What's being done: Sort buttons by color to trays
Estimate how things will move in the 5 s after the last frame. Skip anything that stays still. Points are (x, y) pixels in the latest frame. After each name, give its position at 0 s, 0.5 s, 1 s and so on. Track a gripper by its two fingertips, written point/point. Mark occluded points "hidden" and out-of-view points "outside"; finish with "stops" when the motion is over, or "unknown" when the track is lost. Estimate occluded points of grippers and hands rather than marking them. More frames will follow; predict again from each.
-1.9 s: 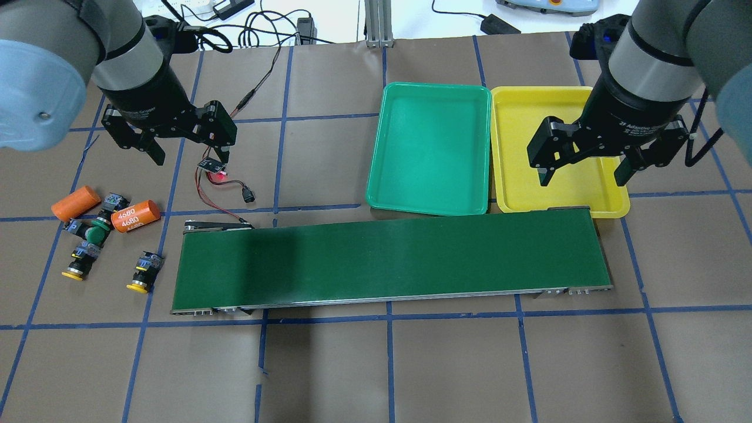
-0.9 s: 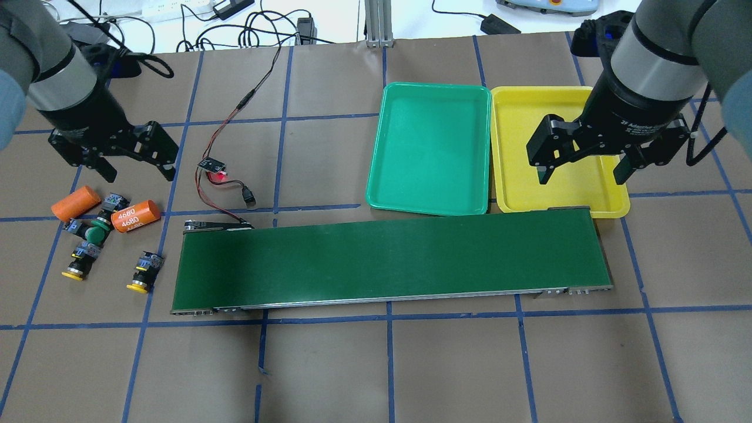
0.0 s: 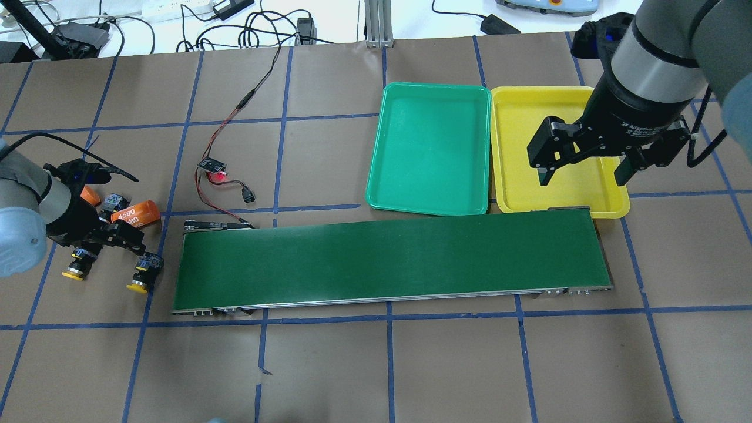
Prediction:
yellow push button: (145, 271) (145, 271) (145, 271) (143, 269) (129, 251) (184, 236) (220, 242) (237, 257) (251, 259) (261, 258) (271, 257)
robot's left gripper: (100, 250)/(141, 250) (127, 258)/(164, 263) (131, 260)/(166, 266) (143, 261)/(158, 264) (131, 242)/(145, 244) (188, 221)/(200, 228) (235, 228)/(242, 241) (244, 244)/(244, 259) (235, 224)/(237, 263) (186, 187)/(197, 221) (141, 166)/(155, 196)

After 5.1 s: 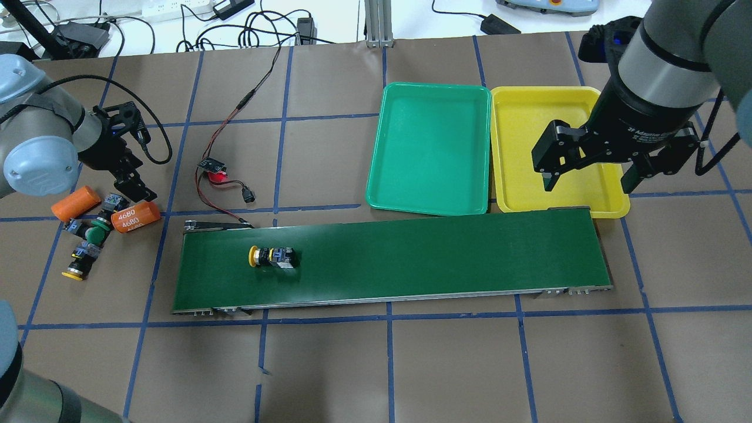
yellow push button: (273, 257) (282, 256) (292, 255) (303, 255) (312, 254) (321, 254) (330, 253) (340, 253) (351, 252) (360, 251) (369, 251)
orange cylinder marked 4680: (135, 215) (135, 215) (135, 215) (133, 214) (179, 224) (220, 249) (243, 256) (256, 257) (265, 257) (274, 256) (285, 256)
robot's left gripper: (139, 167)/(152, 197) (133, 197)/(144, 226) (137, 204)/(145, 229) (137, 209)/(141, 226) (184, 218)/(184, 238) (232, 242)/(228, 265) (238, 241)/(232, 274) (187, 210)/(188, 250) (111, 179)/(127, 214) (97, 158)/(117, 186) (106, 177)/(126, 200)
robot's right gripper: (549, 185)/(620, 187) (547, 184)/(619, 194) (543, 180)/(610, 205) (534, 177)/(591, 209) (529, 189)/(579, 226) (513, 195)/(561, 233) stops

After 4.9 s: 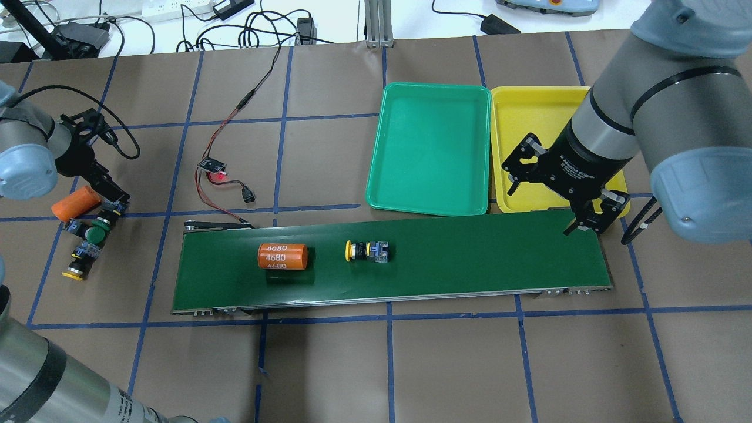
yellow push button: (368, 251) (376, 250) (385, 250) (393, 249) (402, 249) (412, 248) (422, 248) (432, 247) (442, 247) (453, 246) (463, 245)
orange cylinder marked 4680: (283, 256) (291, 256) (301, 255) (309, 255) (318, 254) (328, 254) (337, 253) (347, 253) (357, 252) (367, 251) (378, 251)
green push button: (109, 211) (109, 211) (105, 209) (122, 205) (171, 223) (214, 243) (239, 256) (251, 258) (262, 258) (272, 257) (282, 257)
robot's left gripper: (105, 173)/(125, 197) (107, 195)/(123, 212) (107, 202)/(115, 212) (128, 195)/(132, 207) (173, 213)/(172, 229) (234, 237)/(230, 255) (243, 240)/(239, 269) (194, 213)/(197, 253) (144, 192)/(155, 228) (71, 160)/(91, 189) (55, 188)/(74, 213)
robot's right gripper: (514, 192)/(564, 228) (513, 192)/(563, 228) (514, 194)/(564, 230) (514, 195)/(564, 230) (514, 198)/(564, 233) (516, 203)/(565, 238) (514, 202)/(564, 238) (510, 213)/(553, 252) (504, 213)/(539, 254) (498, 215)/(530, 255) (491, 215)/(521, 255)

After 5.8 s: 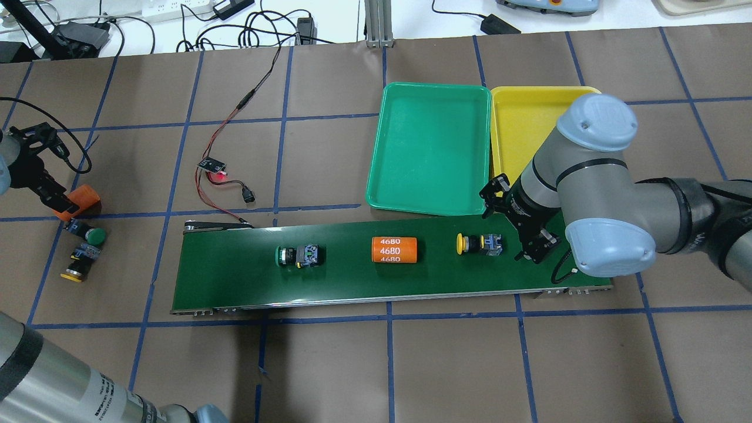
yellow push button: (479, 244) (489, 243) (490, 244) (501, 231) (516, 205) (532, 178) (544, 157) (544, 157) (544, 157) hidden hidden
orange cylinder marked 4680: (395, 249) (404, 249) (416, 248) (425, 248) (436, 247) (446, 246) (457, 246) (466, 246) (475, 244) (486, 244) (495, 243)
green push button: (298, 256) (308, 255) (318, 254) (329, 254) (339, 253) (349, 252) (359, 251) (369, 251) (379, 251) (388, 250) (398, 250)
plain orange cylinder: (75, 203) (74, 199) (74, 199) (87, 196) (143, 219) (198, 242) (244, 261) (251, 263) (262, 252) (271, 262) (280, 264)
robot's left gripper: (60, 192)/(74, 210) (64, 194)/(76, 209) (66, 196)/(77, 210) (79, 191)/(86, 205) (143, 178)/(146, 194) (221, 212)/(217, 232) (239, 256)/(234, 280) (236, 248)/(230, 286) (185, 226)/(187, 268) (123, 212)/(122, 252) (97, 199)/(80, 237)
robot's right gripper: (488, 217)/(517, 255) (487, 223)/(514, 257) (497, 230)/(507, 243) (510, 216)/(521, 229) (545, 167)/(558, 179) (559, 131)/(573, 141) (547, 127)/(575, 146) (557, 125)/(599, 154) (558, 156)/(603, 193) (509, 175)/(547, 215) (489, 188)/(522, 229)

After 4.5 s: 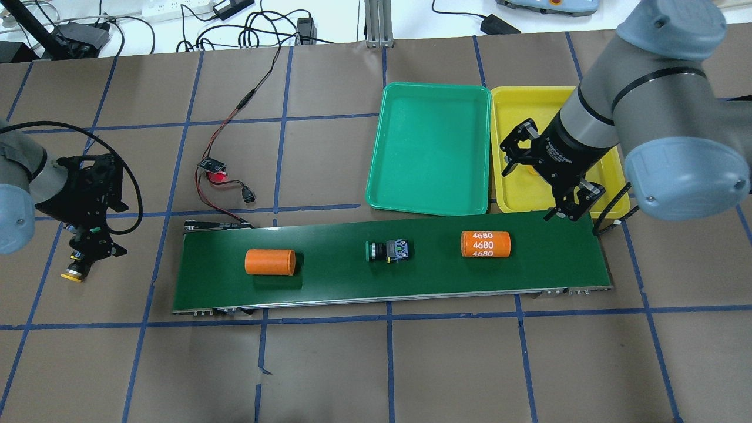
orange cylinder marked 4680: (485, 244) (495, 243) (505, 243) (513, 242) hidden hidden hidden hidden (564, 239) (570, 238) (579, 237)
green push button: (388, 250) (397, 250) (407, 250) (416, 249) (426, 248) (434, 248) (440, 242) (440, 213) (440, 175) (436, 157) (434, 164)
plain orange cylinder: (270, 262) (280, 264) (289, 260) (298, 257) (308, 258) (317, 258) (325, 258) (334, 257) (343, 256) (352, 256) (361, 256)
green push button: hidden (86, 231) (86, 231) (86, 231) (89, 226) (124, 214) (196, 214) (232, 232) (244, 252) (255, 260) (264, 260)
robot's left gripper: (125, 212)/(124, 252) (97, 200)/(81, 238) (95, 199)/(71, 232) (93, 212)/(73, 238) (90, 220)/(81, 232) (125, 209)/(116, 222) (195, 206)/(189, 220) (229, 244)/(226, 258) (226, 238)/(219, 271) (138, 232)/(142, 269) (76, 239)/(96, 268)
robot's right gripper: (510, 174)/(548, 214) (490, 187)/(523, 229) (464, 202)/(493, 242) (445, 213)/(470, 253) (443, 220)/(465, 260) (444, 224)/(466, 262) (448, 230)/(459, 250) (459, 207)/(468, 225) (458, 158)/(466, 176) (446, 141)/(453, 158) (445, 153)/(454, 169)

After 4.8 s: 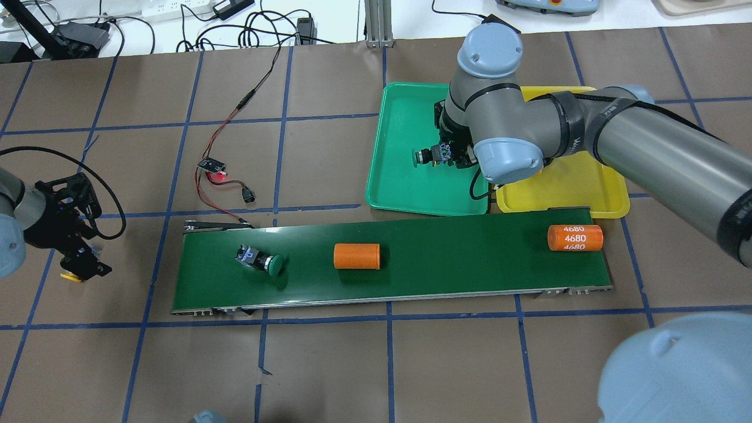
orange cylinder marked 4680: (575, 237) (584, 237) (595, 236) (624, 241) (651, 248) stops
green push button: (434, 155) (434, 174) (434, 182) stops
plain orange cylinder: (357, 256) (366, 255) (376, 254) (386, 254) (396, 254) (406, 253) (415, 253) (425, 252) (434, 251) (444, 250) (454, 250)
green push button: (260, 260) (269, 260) (278, 259) (288, 258) (298, 258) (307, 258) (317, 257) (326, 257) (335, 256) (344, 255) (353, 255)
yellow push button: (81, 261) (81, 261) (81, 261) (83, 257) (110, 251) (157, 249) (204, 248) (220, 253) (232, 257) (241, 257) (251, 257)
robot's left gripper: (97, 236)/(109, 270) (66, 243)/(91, 268) (71, 254)/(94, 273) (78, 257)/(87, 265) (105, 244)/(110, 256) (160, 235)/(161, 249) (204, 241)/(202, 256) (224, 239)/(221, 268) (214, 197)/(226, 234) (194, 164)/(229, 190) (181, 156)/(230, 171)
robot's right gripper: (444, 145)/(452, 161) (444, 159)/(453, 174) (438, 154)/(458, 182) (438, 148)/(466, 177) (442, 145)/(476, 171) (450, 143)/(484, 175) (459, 152)/(493, 190) (462, 163)/(494, 201) (476, 161)/(506, 200) (487, 151)/(517, 191) (484, 156)/(514, 196)

